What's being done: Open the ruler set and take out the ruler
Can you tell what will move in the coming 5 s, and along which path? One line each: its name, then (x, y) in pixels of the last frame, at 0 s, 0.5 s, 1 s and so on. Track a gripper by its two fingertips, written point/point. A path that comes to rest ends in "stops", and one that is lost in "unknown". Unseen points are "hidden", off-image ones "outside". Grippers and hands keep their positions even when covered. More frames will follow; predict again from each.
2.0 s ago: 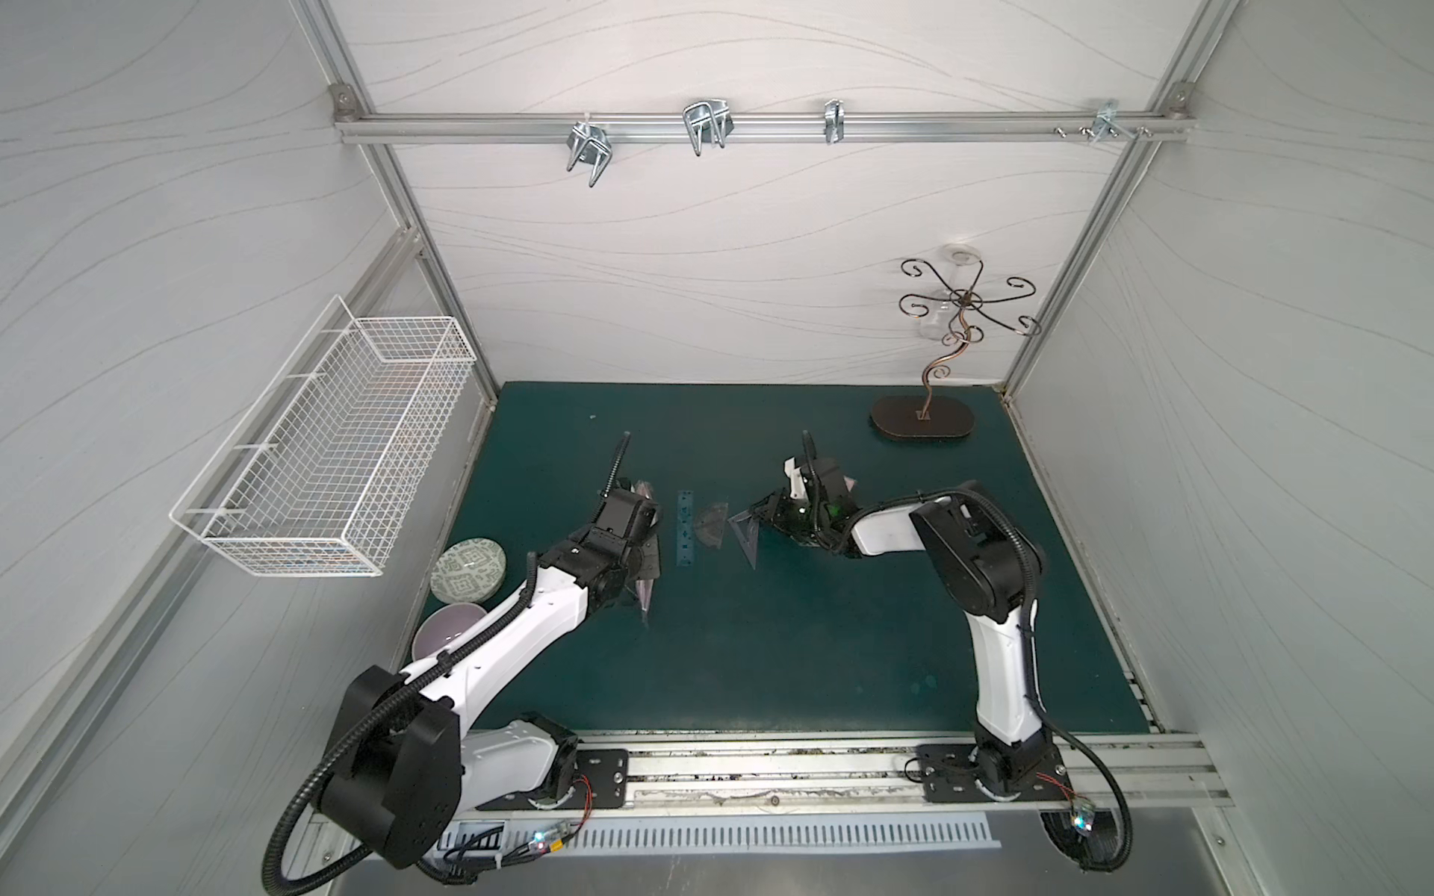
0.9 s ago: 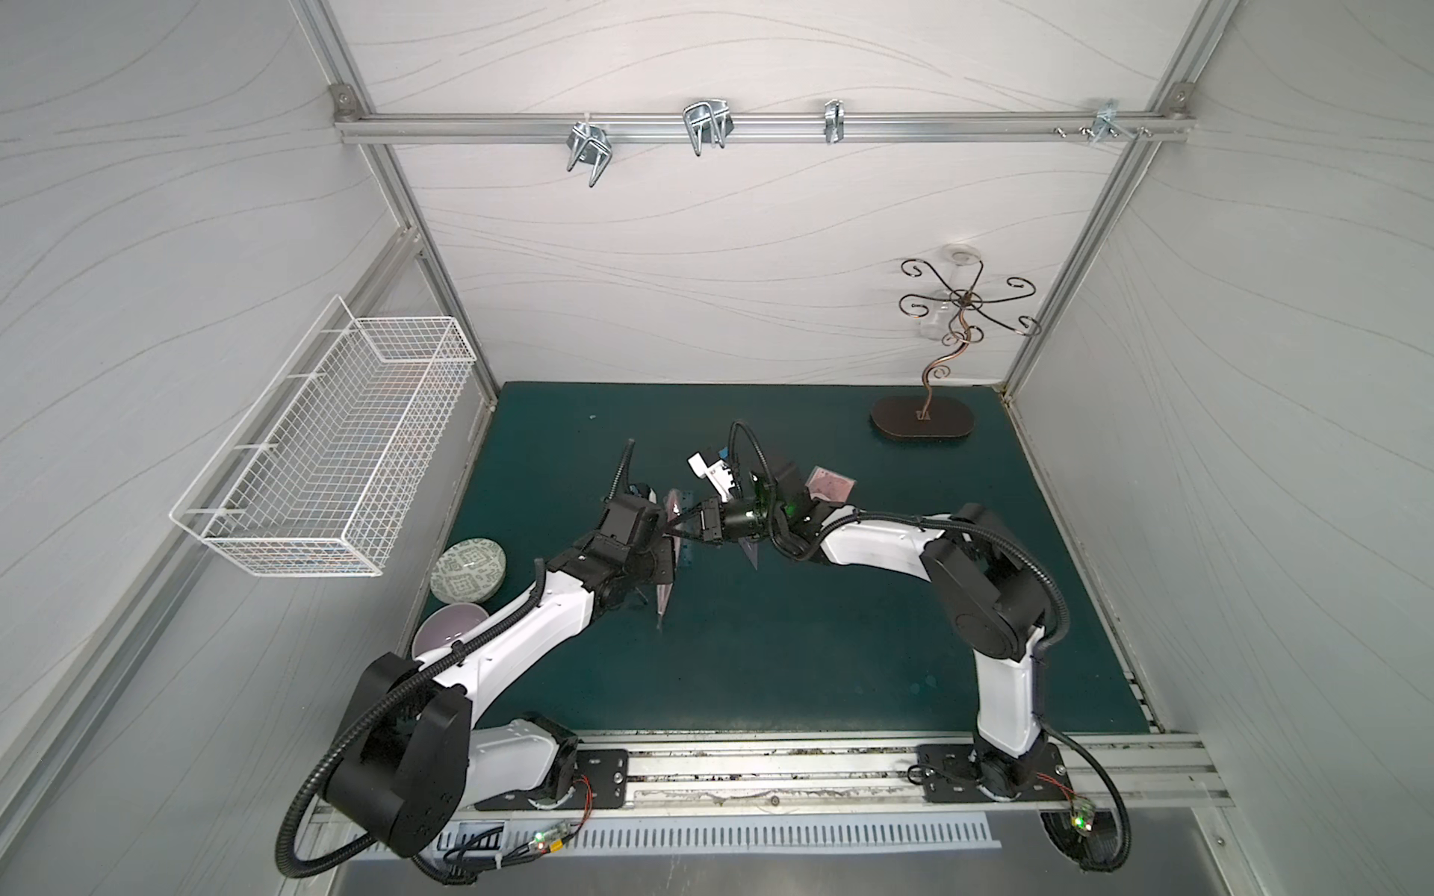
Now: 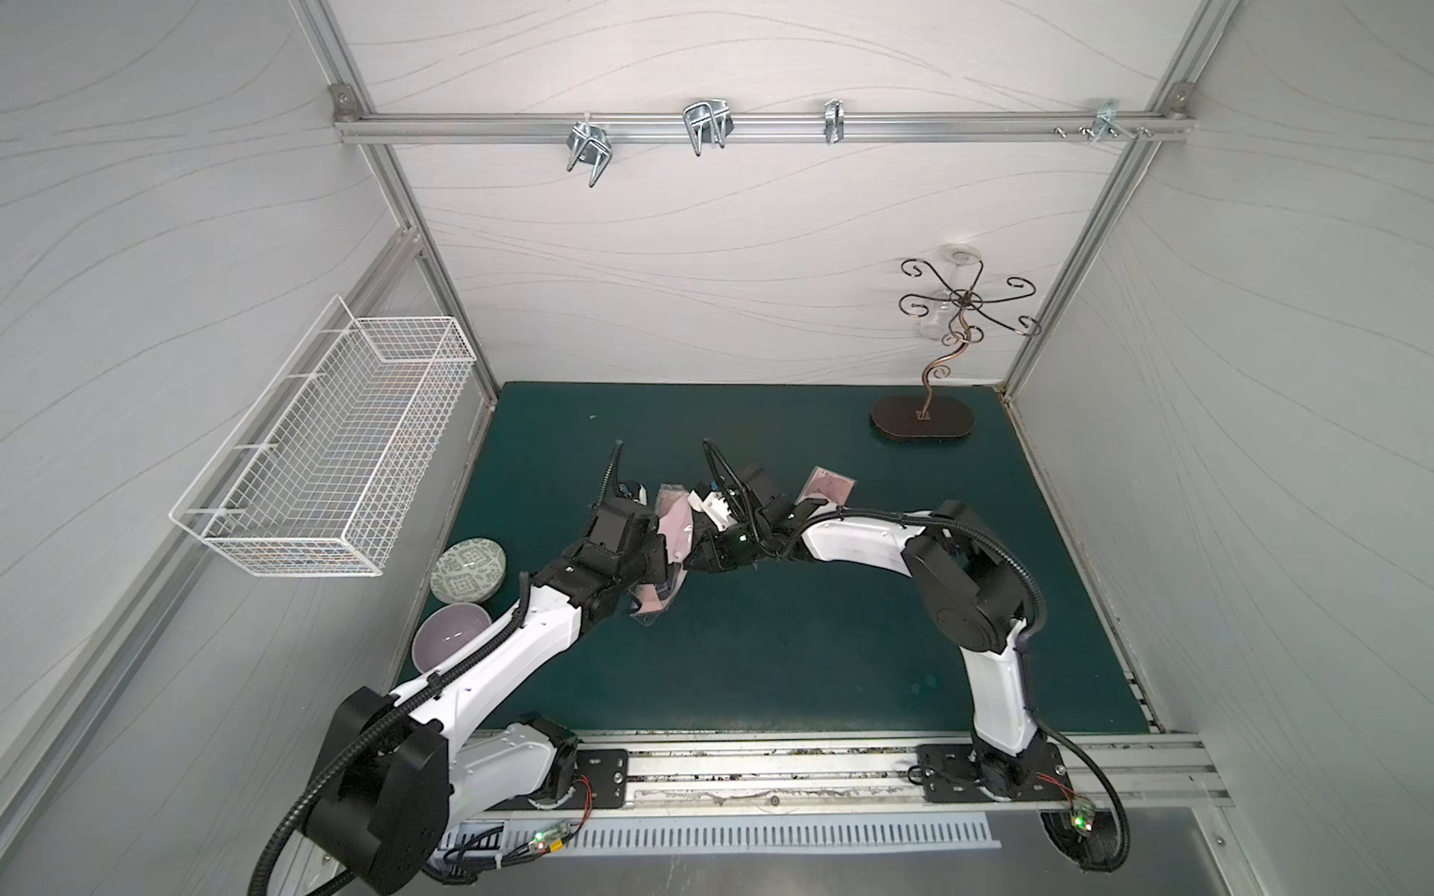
clear blue triangle ruler: hidden hidden hidden hidden hidden hidden (681, 580) (681, 580) (683, 577) (687, 561) (708, 537)
right gripper: (681, 551)/(686, 564) (690, 558)/(697, 569) (684, 549)/(689, 561) (677, 541)/(682, 554) (674, 539)/(678, 552) (673, 541)/(678, 554) (672, 544)/(677, 555) (675, 547)/(679, 557) (677, 546)/(680, 554) (680, 531)/(682, 538) (707, 509)/(710, 516)

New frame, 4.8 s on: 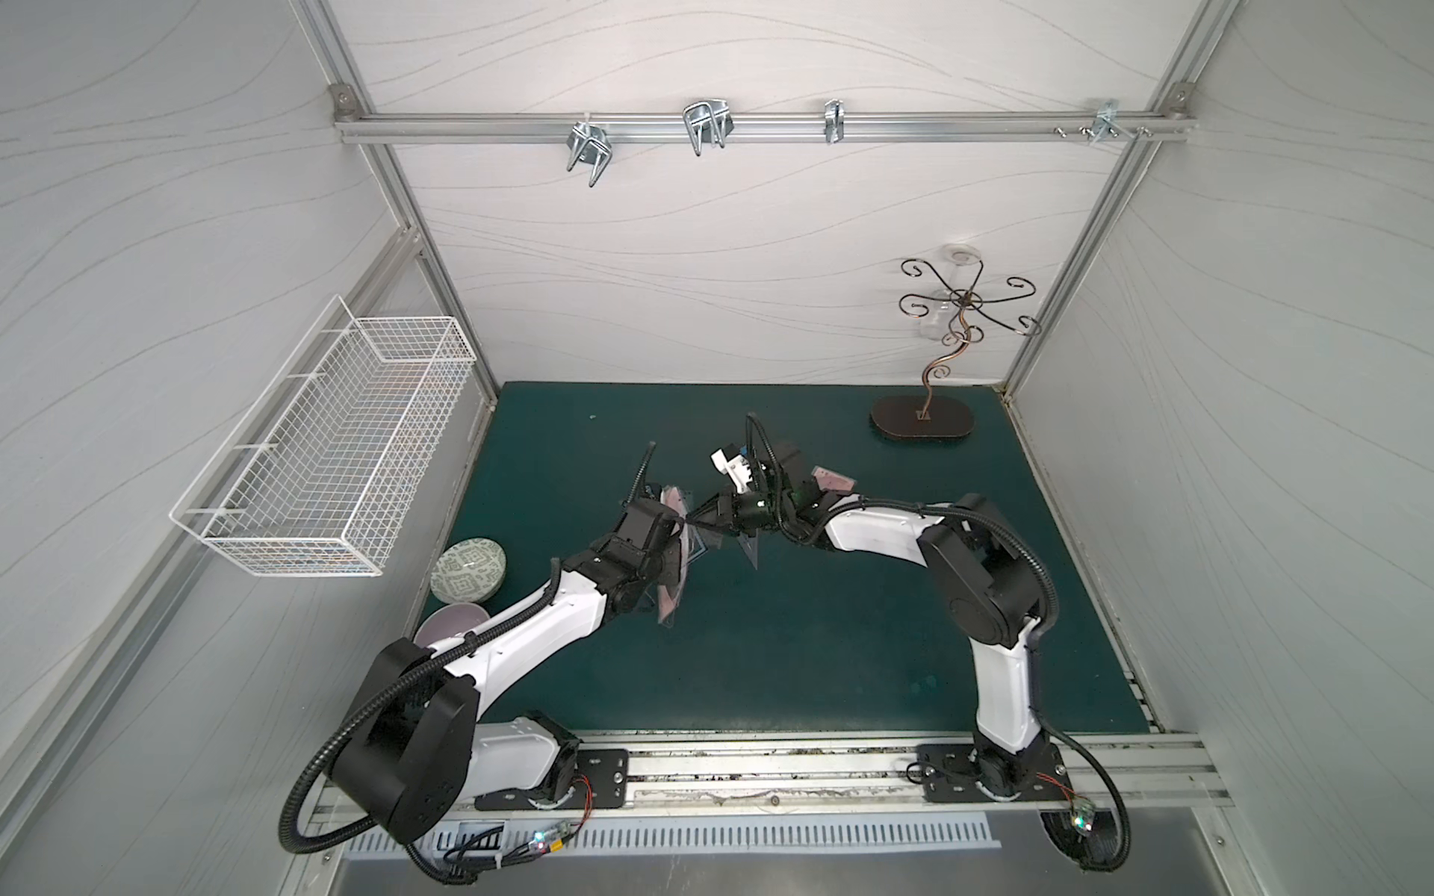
pink ruler set pouch: (672, 553) (629, 540) (621, 533) (622, 527) (634, 522) stops
clear blue triangle ruler: (690, 547) (735, 522) (738, 546) (730, 581) (724, 603) stops
left gripper: (668, 542)/(677, 544) (634, 522)/(643, 524) (632, 515)/(641, 517) (638, 512)/(647, 514) (634, 508)/(648, 513) (622, 533)/(644, 540) (650, 533)/(670, 533) (762, 532)/(774, 508) (795, 533)/(806, 511) (803, 536)/(812, 515) (782, 495)/(795, 472)
right gripper: (686, 515)/(688, 522) (740, 500)/(742, 507) (740, 523)/(743, 529) (727, 554)/(731, 561) (719, 573)/(724, 580) (723, 573)/(732, 585) (739, 545)/(747, 557) (826, 479)/(832, 492) (833, 495)/(838, 508) stops

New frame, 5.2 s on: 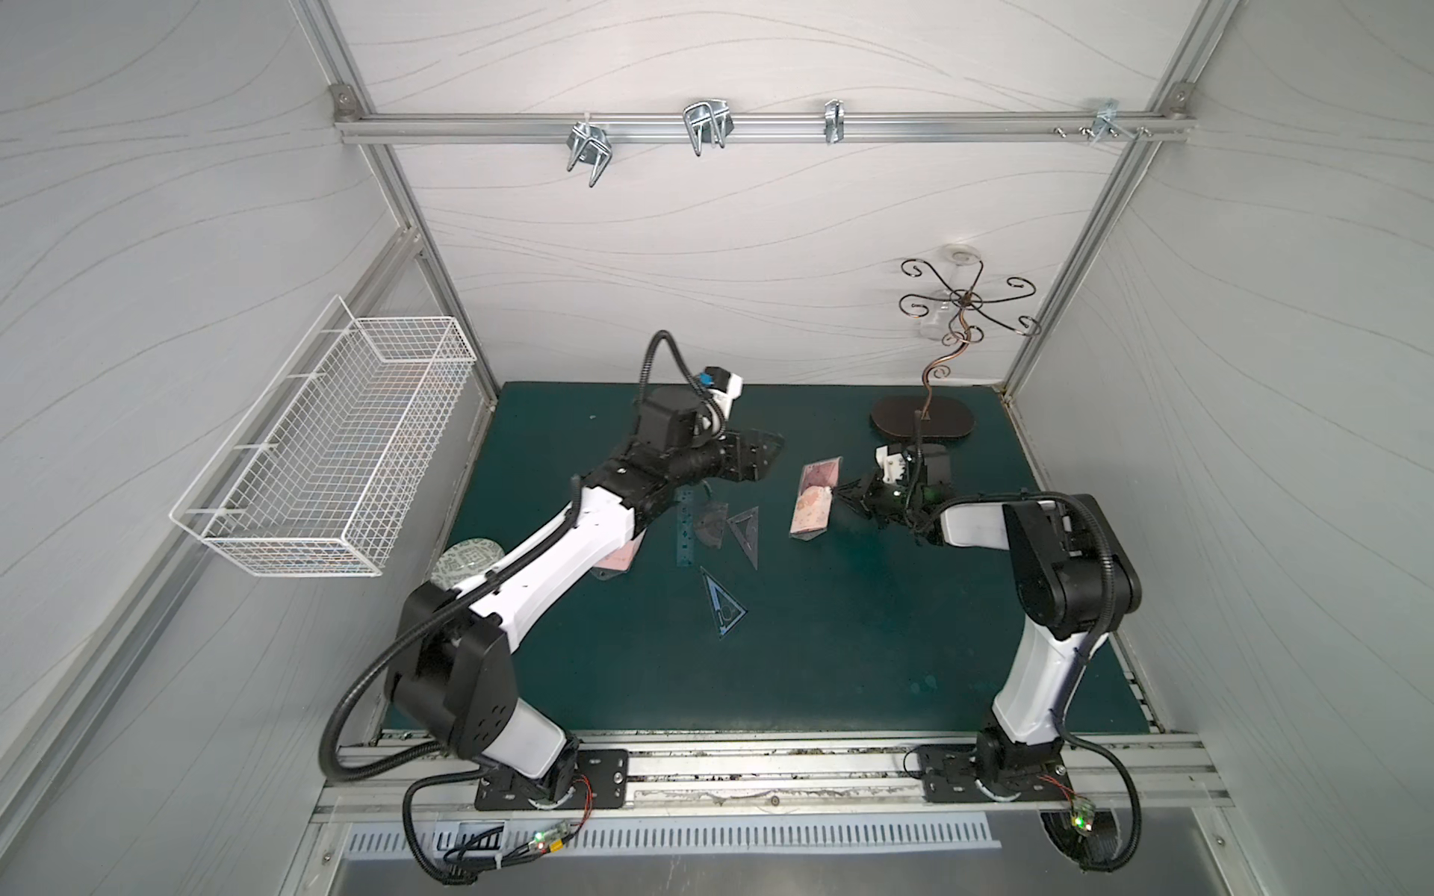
pink and peach ruler set pouch: (813, 497) (817, 520) (777, 509) (749, 495) (744, 474) (739, 454) (730, 439) (726, 466) (732, 483) (739, 486) (744, 488)
left gripper: (766, 466)/(782, 441) (753, 501)/(765, 482) (749, 503)/(754, 486) (744, 489)/(748, 476) (724, 475)/(729, 461) (715, 455)/(720, 441) (719, 430)/(724, 419) (717, 455)/(721, 446) (727, 474)/(732, 465) stops
right gripper: (834, 488)/(836, 495) (837, 509)/(839, 516) (798, 495)/(800, 502) (771, 479)/(773, 486) (764, 460)/(766, 467) (760, 442)/(763, 449) (757, 428)/(762, 437) (757, 452)/(764, 466) (743, 516)/(751, 531) (752, 518)/(760, 534) (762, 517)/(768, 533)

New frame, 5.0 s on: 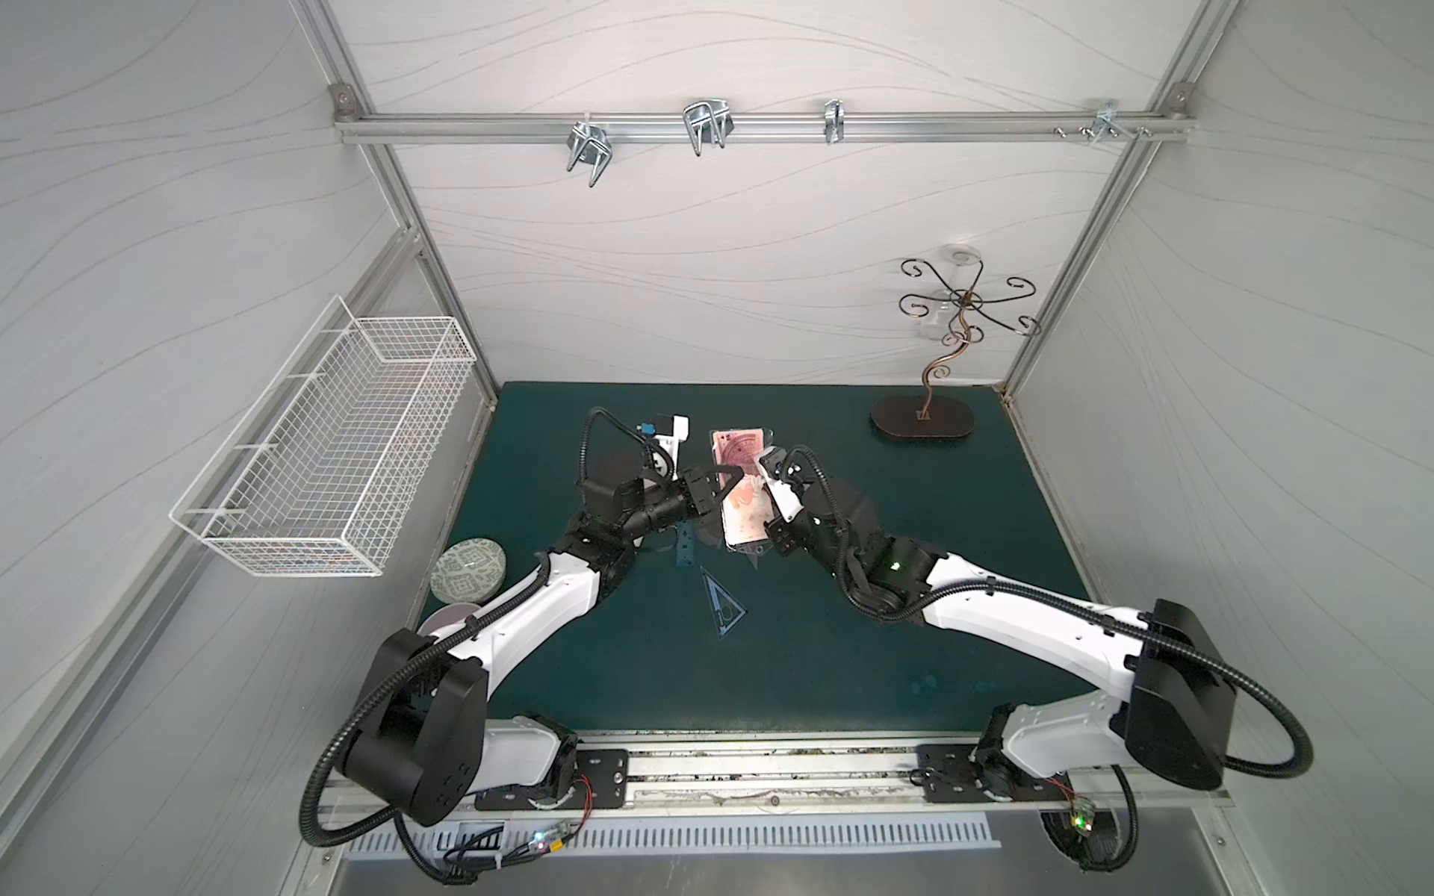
pink and peach ruler set pouch: (744, 488) (764, 492) (780, 501) (782, 528) (800, 544) (812, 557) (812, 562) (808, 562) (804, 562) (790, 557) (770, 561)
left gripper: (737, 479)/(742, 470) (743, 486)/(747, 477) (748, 494)/(750, 485) (747, 513)/(749, 502) (750, 526)/(754, 513) (767, 545)/(771, 530) (783, 551)/(786, 535) (790, 553)/(791, 537) (787, 555)/(787, 541) (773, 547)/(776, 537) (757, 546)/(764, 540)
right gripper: (762, 517)/(768, 533) (785, 493)/(791, 506) (805, 478)/(809, 490) (808, 507)/(811, 519) (818, 526)/(820, 537) (822, 538)/(824, 549) (819, 543)/(821, 555) (814, 546)/(816, 557) (815, 544)/(819, 555) (806, 542)/(811, 552) (791, 545)/(795, 554)

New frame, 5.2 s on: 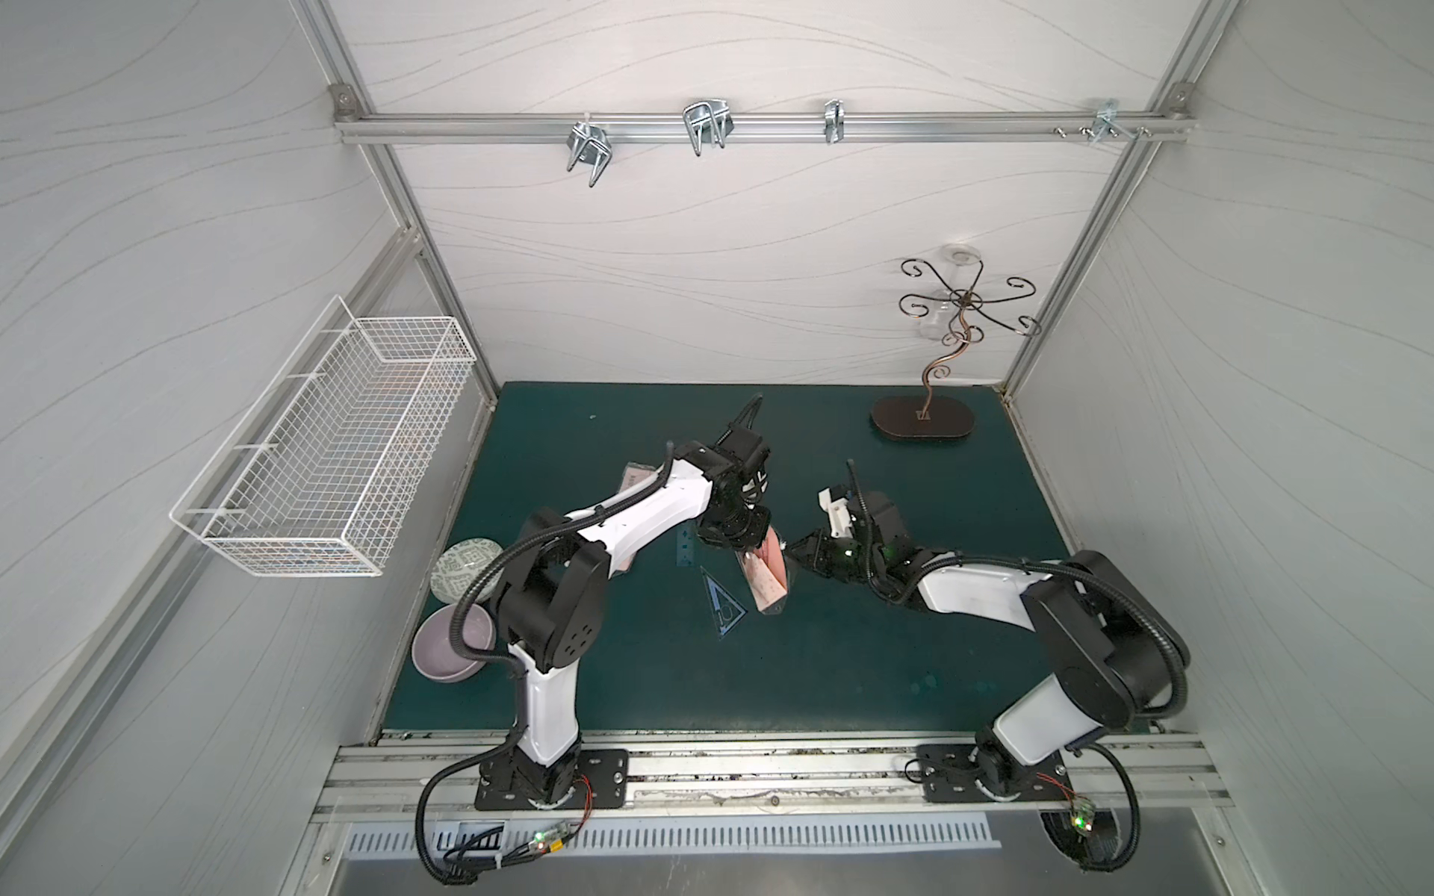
smoky grey protractor: hidden hidden hidden hidden hidden hidden hidden (809, 531) (844, 531) (862, 531) (860, 531)
right gripper: (784, 547)/(789, 556) (800, 529)/(805, 538) (798, 531)/(802, 540) (782, 547)/(786, 558) (779, 546)/(783, 557) (777, 543)/(781, 552) (790, 535)/(792, 542) (820, 513)/(822, 520) (853, 513)/(855, 520) (874, 514)/(876, 522) (851, 509)/(860, 526)

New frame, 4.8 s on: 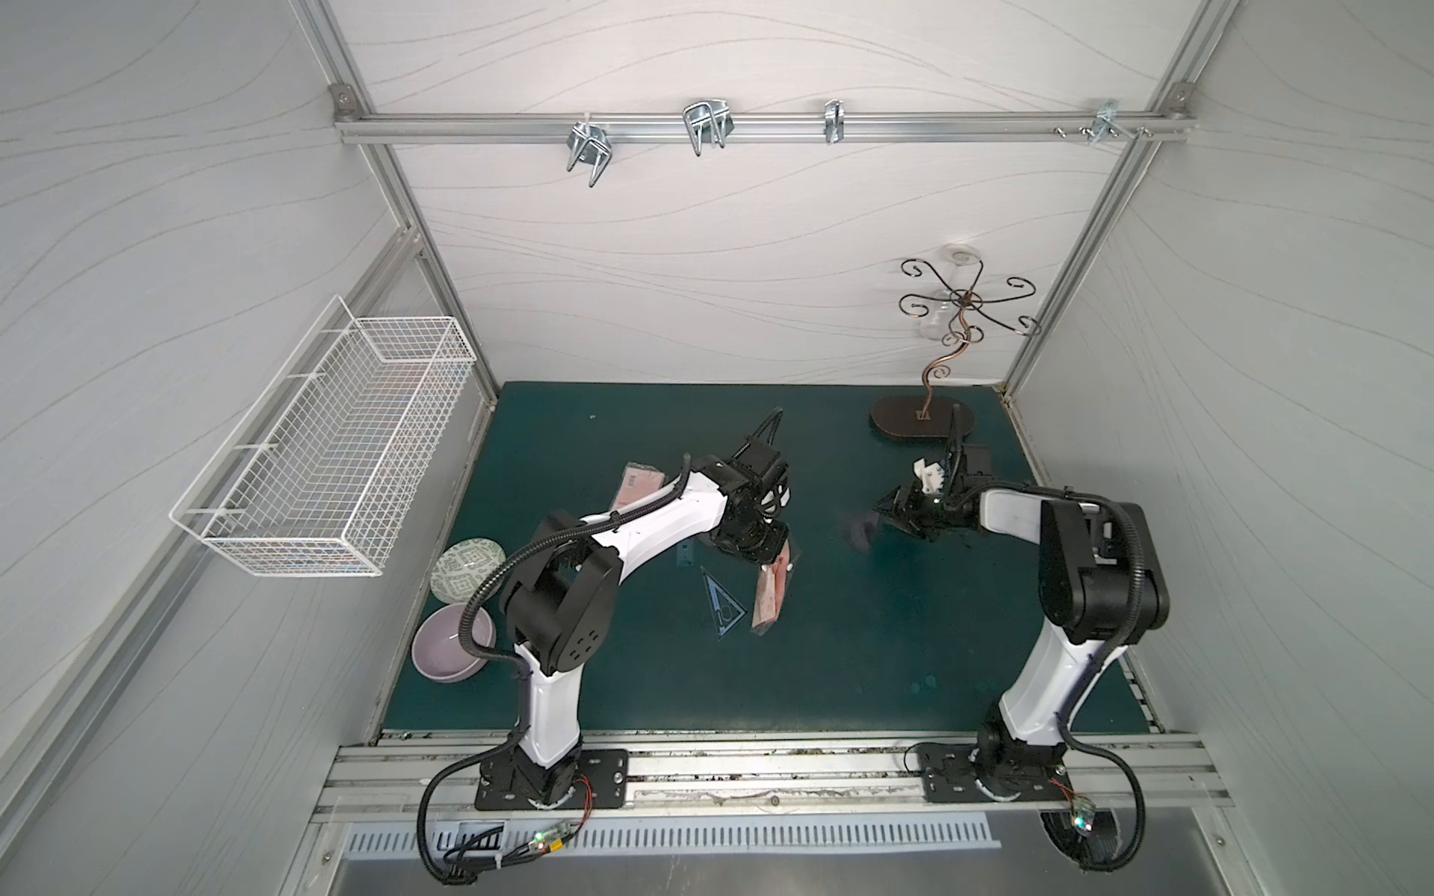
smoky grey triangle ruler: hidden hidden hidden hidden hidden hidden hidden (804, 551) (858, 517) (894, 523) (904, 501)
right gripper: (872, 504)/(881, 522) (820, 517)/(829, 532) (785, 528)/(793, 541) (782, 546)/(788, 558) (782, 564)/(789, 575) (778, 560)/(784, 569) (782, 551)/(785, 558) (815, 532)/(817, 538) (876, 500)/(878, 506) (913, 513)/(916, 519) (921, 487)/(923, 493)

